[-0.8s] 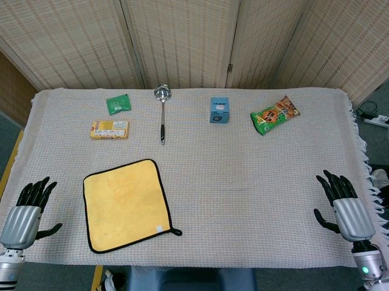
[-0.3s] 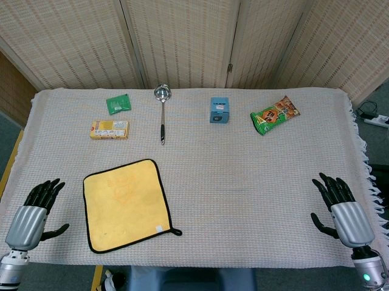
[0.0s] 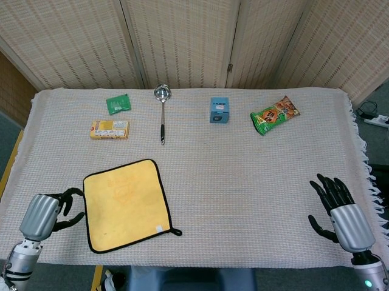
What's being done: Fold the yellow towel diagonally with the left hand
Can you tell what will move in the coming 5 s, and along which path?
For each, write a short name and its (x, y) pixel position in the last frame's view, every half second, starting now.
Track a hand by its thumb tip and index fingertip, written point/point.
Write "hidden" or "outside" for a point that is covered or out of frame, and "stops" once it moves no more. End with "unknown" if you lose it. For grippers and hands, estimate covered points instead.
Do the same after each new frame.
yellow towel with black trim: (126, 206) (126, 206) (126, 206) (126, 206) (126, 206) (127, 206) (128, 206) (128, 209) (124, 216) (123, 219) (122, 221)
left robot hand: (84, 213)/(83, 195) (123, 193)/(125, 182) (136, 179)/(138, 167) (148, 168)/(150, 156) (148, 164)/(151, 155) (151, 163)/(153, 158) (154, 163)/(155, 160) (144, 172)/(146, 169) (120, 204)/(116, 196) (111, 229)/(105, 218) (103, 244)/(99, 232)
right robot hand: (309, 216)/(311, 181) (309, 218)/(309, 183) (317, 216)/(318, 182) (325, 214)/(329, 180) (328, 215)/(332, 181) (327, 216)/(331, 181) (326, 218)/(329, 184) (320, 224)/(322, 189) (312, 229)/(311, 194) (310, 234)/(308, 199) (310, 236)/(308, 201)

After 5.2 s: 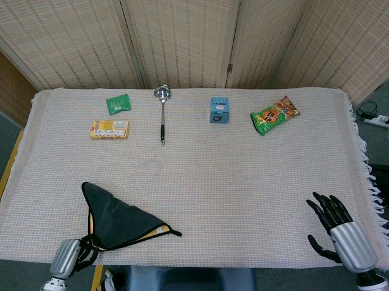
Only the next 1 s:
left robot hand: (97, 250)/(94, 237) (84, 245)/(79, 216) (62, 229)/(56, 196)

